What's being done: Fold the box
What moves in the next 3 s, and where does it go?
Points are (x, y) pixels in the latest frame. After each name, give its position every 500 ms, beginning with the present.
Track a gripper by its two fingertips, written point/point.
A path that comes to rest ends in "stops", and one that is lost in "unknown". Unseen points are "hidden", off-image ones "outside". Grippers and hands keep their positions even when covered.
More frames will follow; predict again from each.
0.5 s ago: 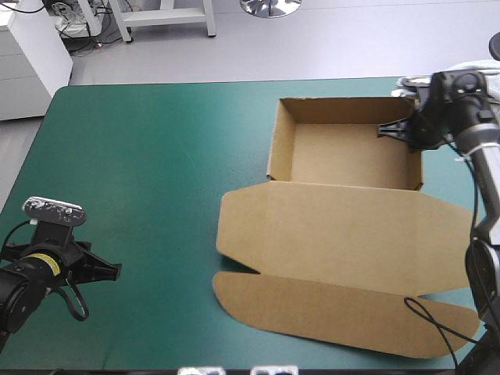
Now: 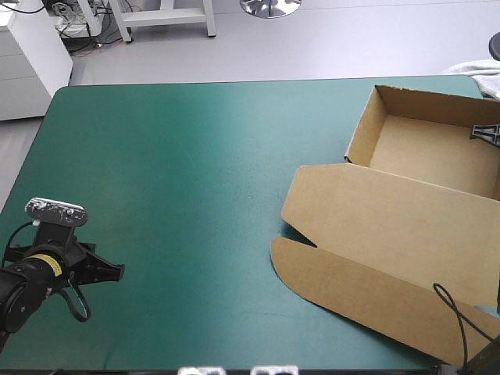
brown cardboard box: (409, 227) (408, 233) (407, 237) stops
left gripper: (87, 245)/(94, 248) (87, 245)/(94, 248) (87, 245)/(94, 248) (87, 245)/(94, 248) (89, 244)/(96, 246) (93, 266)/(101, 269) (97, 291)/(105, 294)
right gripper: outside outside (479, 178)/(486, 173) (487, 144)/(495, 144) (484, 152)/(495, 155) (449, 223)/(459, 224) (411, 298)/(419, 298)

